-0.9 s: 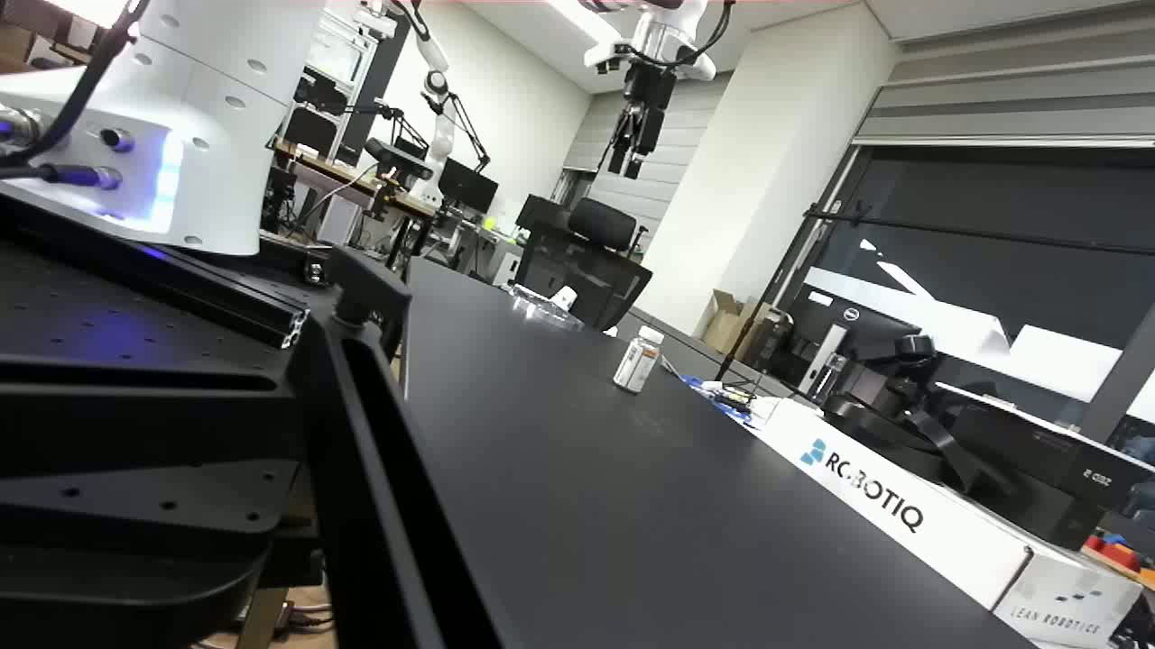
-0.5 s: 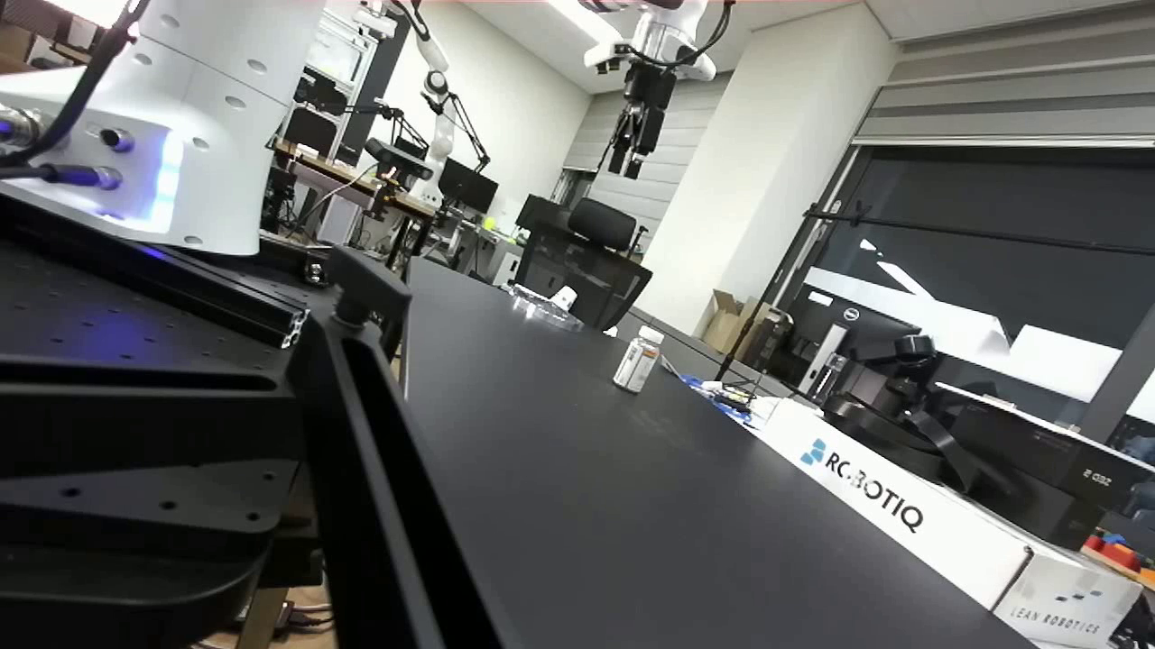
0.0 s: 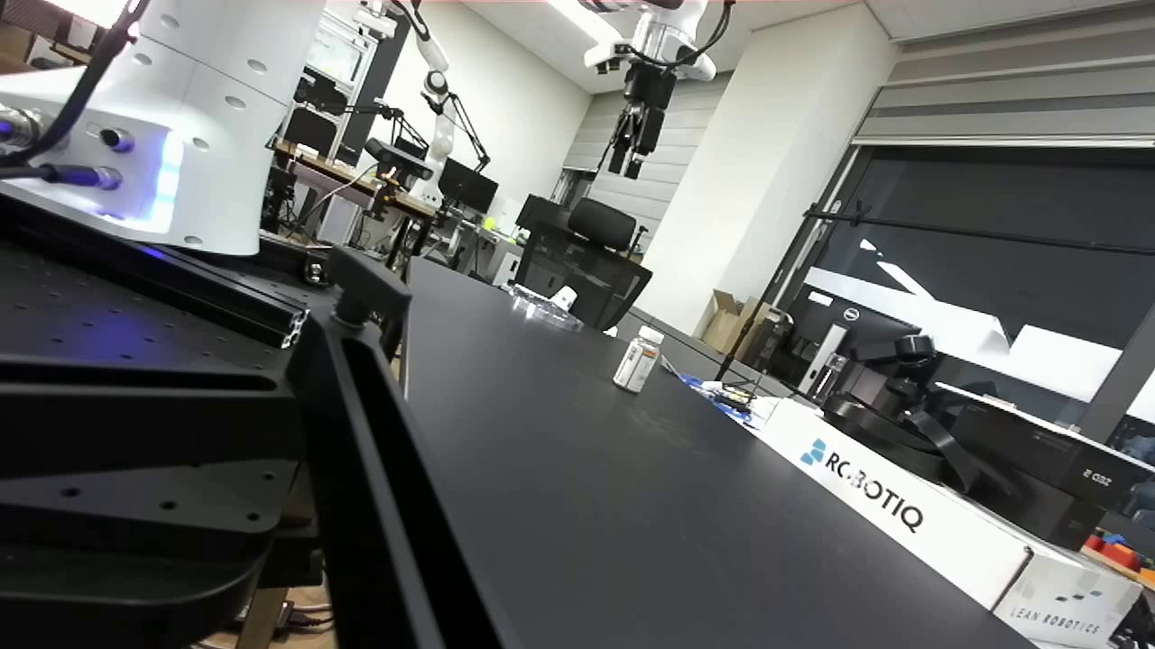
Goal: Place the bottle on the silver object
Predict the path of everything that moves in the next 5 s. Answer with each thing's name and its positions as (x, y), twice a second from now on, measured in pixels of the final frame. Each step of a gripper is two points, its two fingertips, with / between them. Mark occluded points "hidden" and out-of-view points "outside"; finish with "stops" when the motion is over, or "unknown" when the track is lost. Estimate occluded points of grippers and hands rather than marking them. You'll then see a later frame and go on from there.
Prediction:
small white pill bottle: (637, 361) (637, 361) (637, 361) (637, 361) (637, 361) (637, 361) (637, 361) (637, 361) (640, 355) (653, 324) (651, 291)
gripper: (631, 178)/(615, 173) (652, 192)/(634, 186) (701, 251)/(681, 242) (706, 300)/(690, 290) (686, 311)/(673, 302) (675, 321)/(663, 314) (662, 329)/(651, 322) (657, 336)/(648, 329) (652, 337)/(646, 333) (670, 298)/(663, 294) (667, 270)/(658, 265)

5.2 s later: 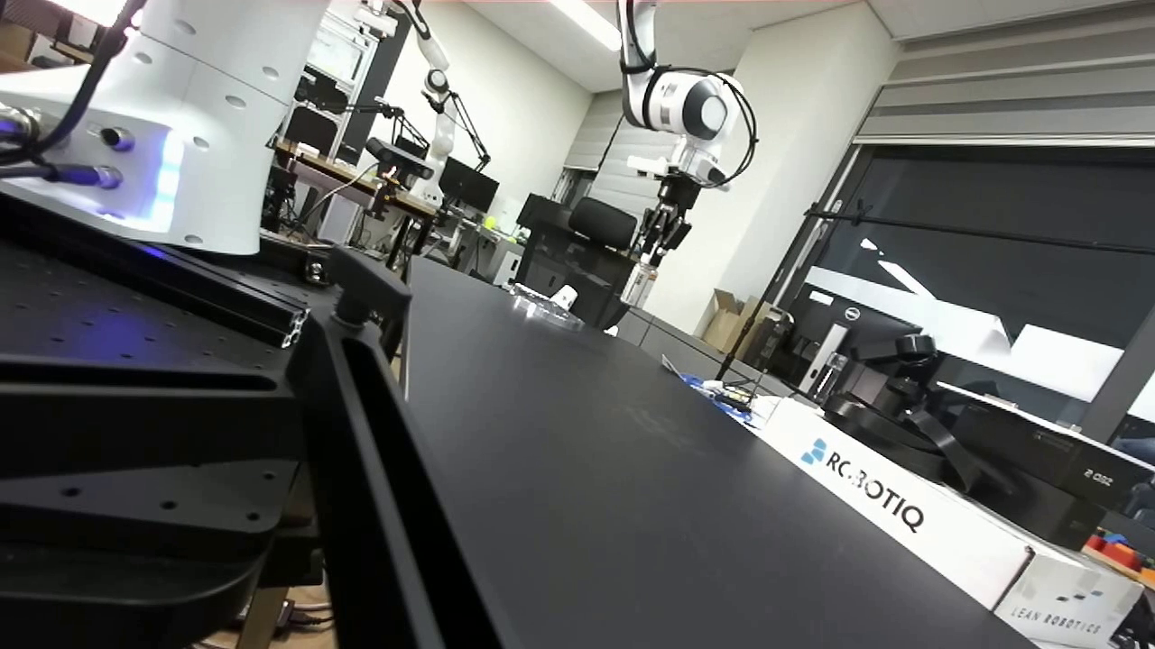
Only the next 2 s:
small white pill bottle: (639, 283) (620, 281) (614, 283) (570, 288) (560, 292)
gripper: (652, 266)/(642, 261) (633, 267)/(623, 261) (629, 269)/(618, 262) (584, 274)/(572, 268) (574, 277)/(562, 271)

